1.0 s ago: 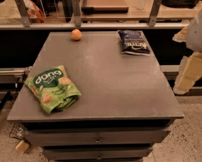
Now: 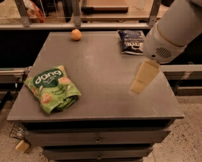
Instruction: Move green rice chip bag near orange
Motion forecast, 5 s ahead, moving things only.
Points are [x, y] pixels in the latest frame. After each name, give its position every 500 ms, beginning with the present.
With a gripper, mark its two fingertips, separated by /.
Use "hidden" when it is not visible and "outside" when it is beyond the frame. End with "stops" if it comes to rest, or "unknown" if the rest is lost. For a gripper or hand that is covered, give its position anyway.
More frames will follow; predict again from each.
green rice chip bag: [52, 89] [52, 89] [52, 89] [52, 89] [52, 87] [54, 82] [62, 72] [69, 61] [73, 55] [78, 40] [87, 17]
robot gripper with yellow fingers: [133, 94]/[146, 47] [89, 96]/[108, 55] [61, 97]/[83, 63] [47, 95]/[70, 68] [45, 93]/[59, 77] [49, 87]/[55, 80] [58, 75]/[62, 69] [66, 63]/[69, 59] [70, 56]/[73, 53] [76, 41]/[78, 38] [86, 17]/[88, 15]

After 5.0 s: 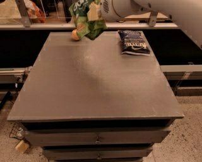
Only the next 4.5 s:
green rice chip bag: [87, 17] [90, 20] [92, 23] [94, 26] [96, 30] [95, 34] [93, 36] stops
robot gripper with yellow fingers: [86, 17]/[88, 15] [88, 20]/[90, 18] [90, 22]/[92, 20] [92, 25]/[94, 23] [94, 29]/[96, 27] [93, 33]/[95, 31] [89, 34]/[96, 31] [86, 34]/[99, 29] [83, 31]/[105, 25] [91, 20]/[116, 16]

